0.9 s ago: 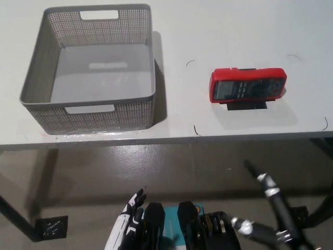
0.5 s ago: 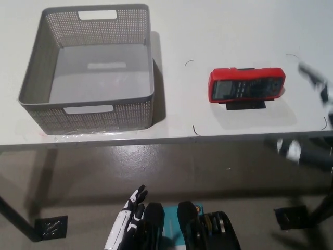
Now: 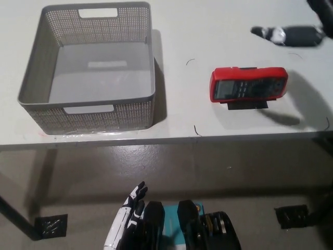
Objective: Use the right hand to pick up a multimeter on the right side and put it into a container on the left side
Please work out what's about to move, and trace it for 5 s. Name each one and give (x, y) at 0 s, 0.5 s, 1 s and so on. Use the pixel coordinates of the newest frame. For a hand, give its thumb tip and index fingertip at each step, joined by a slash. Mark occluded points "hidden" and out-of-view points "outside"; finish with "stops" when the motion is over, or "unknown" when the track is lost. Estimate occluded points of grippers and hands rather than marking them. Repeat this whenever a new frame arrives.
red multimeter: (249, 84) (249, 84) (249, 84) (249, 84) (249, 84) (250, 77) (260, 67) (228, 54) (181, 27) (152, 1) (100, 45)
left robot hand: (142, 201)/(144, 182) (143, 197)/(145, 178) (142, 194)/(143, 175) (141, 193)/(143, 175) (141, 196)/(144, 177) (141, 196)/(143, 178) (141, 200)/(143, 180) (142, 203)/(144, 184) (142, 209)/(143, 191) (144, 216)/(146, 198) (146, 224)/(147, 204)
right robot hand: (252, 30)/(276, 0) (238, 48)/(248, 2) (247, 78)/(253, 39) (250, 99)/(254, 64) (246, 102)/(250, 73) (249, 86)/(260, 71) (257, 75)/(272, 67) (228, 58)/(240, 61) (184, 31)/(192, 41) (158, 0)/(164, 6) (103, 54)/(118, 47)

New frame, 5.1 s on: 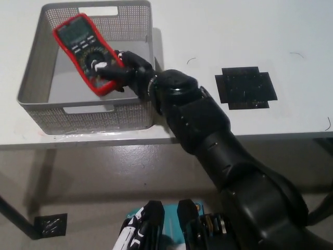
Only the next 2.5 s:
red multimeter: (89, 54) (93, 70) (90, 77) stops
left robot hand: (146, 225)/(147, 205) (150, 227)/(151, 206) (155, 227)/(156, 206) (154, 227)/(155, 206) (154, 227)/(154, 207) (156, 203)/(159, 179)
right robot hand: (92, 65)/(109, 55) (94, 72)/(109, 42) (69, 37)/(98, 0) (114, 6)/(153, 0) (164, 89)/(195, 50) (189, 181)/(211, 113)

